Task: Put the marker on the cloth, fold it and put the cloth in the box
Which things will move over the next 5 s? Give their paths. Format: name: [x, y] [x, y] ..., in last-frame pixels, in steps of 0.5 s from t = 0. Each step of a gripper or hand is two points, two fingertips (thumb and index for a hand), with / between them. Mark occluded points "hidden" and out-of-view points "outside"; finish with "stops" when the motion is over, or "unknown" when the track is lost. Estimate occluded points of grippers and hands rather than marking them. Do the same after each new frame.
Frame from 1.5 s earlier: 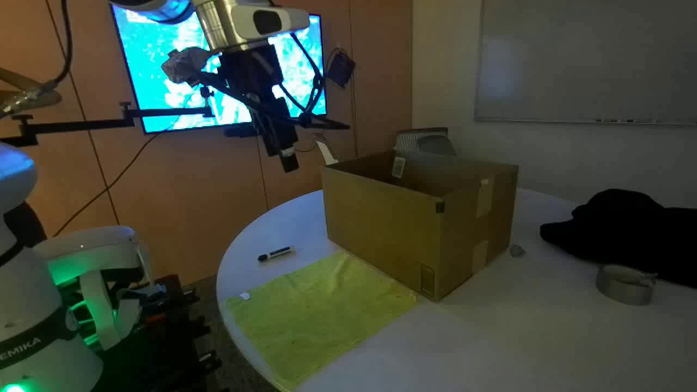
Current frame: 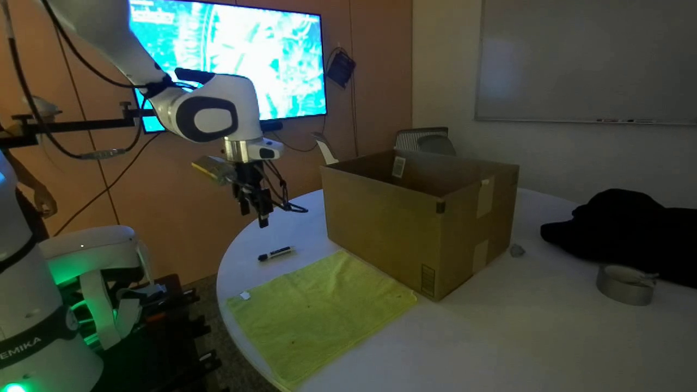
black and white marker: [276, 254] [276, 254] [276, 254] [276, 254] [276, 254] [274, 251] [283, 242] [302, 257] [313, 281] [317, 294] [317, 293]
hand on the left: [45, 210]/[48, 217] [50, 216]/[50, 222] [56, 221]/[52, 228] stops
hand on the right: [47, 109]/[58, 113] [59, 120]/[70, 123] [70, 132]/[81, 133] [73, 140]/[84, 142] [66, 132]/[77, 133] [60, 109]/[69, 113] outside outside outside outside outside
gripper: [265, 226]/[247, 215] [268, 237]/[253, 225] [277, 251]/[263, 238] [282, 263]/[267, 250] [280, 262]/[268, 254] [275, 254]/[271, 252] [283, 244]/[278, 243] [304, 259]/[300, 257] [318, 288]/[315, 285] [318, 297]/[315, 295] [325, 294]/[314, 285]

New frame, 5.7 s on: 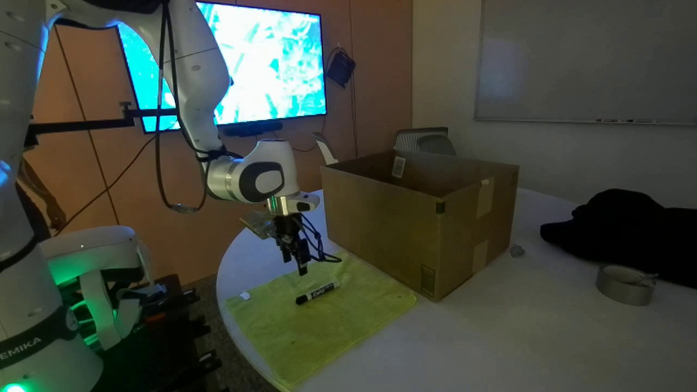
gripper: [303, 273]/[288, 262] [291, 281]/[276, 269] [288, 285]/[278, 277] [288, 278]/[287, 277] [297, 270]/[297, 269] [304, 279]/[303, 279] [308, 301]/[307, 299] [311, 308]/[307, 289] [316, 322]/[307, 293] [297, 345]/[292, 311] [277, 358]/[275, 322]

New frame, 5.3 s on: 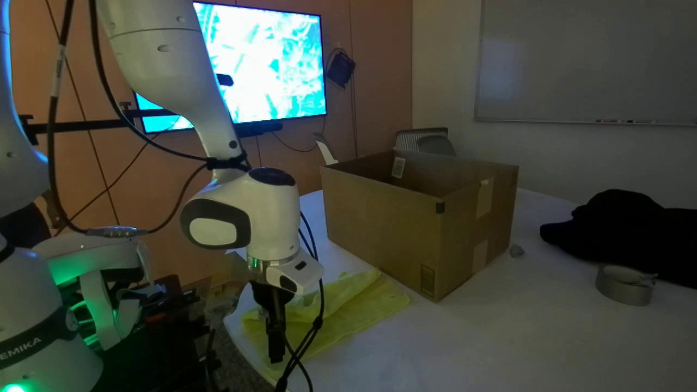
yellow cloth: [318, 318] [318, 317] [319, 316] [321, 314] [325, 311] [330, 306] [337, 297] [337, 292] stops
gripper: [278, 359]/[275, 323] [274, 373]/[270, 337] [274, 376]/[271, 340] [275, 364]/[274, 348] [283, 342]/[282, 341] [297, 305]/[297, 303] [300, 285]/[300, 284] [307, 276]/[306, 275] [318, 272]/[307, 263] [331, 261]/[313, 247] [329, 283]/[311, 268]

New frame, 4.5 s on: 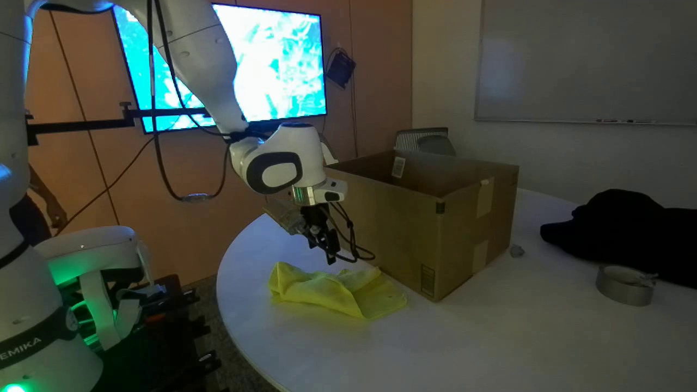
yellow cloth: [337, 291] [337, 291] [338, 293] [340, 292] [342, 291] [344, 259] [354, 201] [372, 156] [391, 158] hidden hidden
hand on the left: [61, 224]/[57, 231] [59, 223]/[54, 230] [57, 222]/[53, 229] [57, 222]/[52, 229] [63, 224]/[59, 232] [71, 224]/[67, 232] [81, 221]/[78, 228] [84, 218]/[79, 224] [81, 219]/[74, 224] [83, 218]/[77, 224] [86, 220]/[80, 226]
hand on the right: outside outside outside outside outside outside outside [75, 29]/[90, 31] [112, 49]/[126, 46] outside outside
gripper: [331, 262]/[314, 248] [329, 285]/[310, 270] [323, 306]/[305, 290] [321, 309]/[310, 298] [319, 301]/[317, 300] [333, 270]/[332, 270] [351, 205]/[350, 205] [373, 153]/[372, 153] [392, 156]/[391, 156] [404, 169]/[390, 170] [403, 156]/[380, 157]

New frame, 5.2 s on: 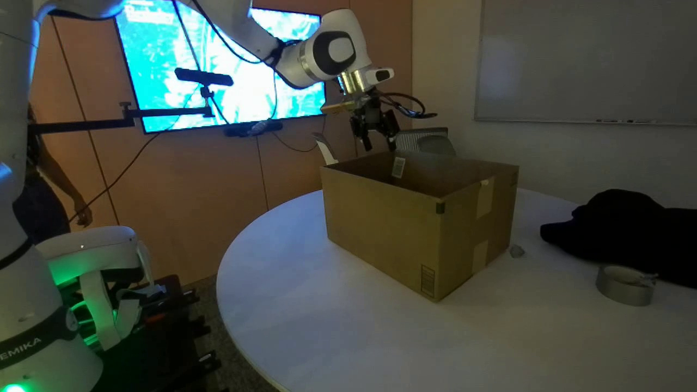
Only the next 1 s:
gripper: [394, 149]/[371, 150] [349, 159]/[329, 156] [285, 181]/[271, 173]

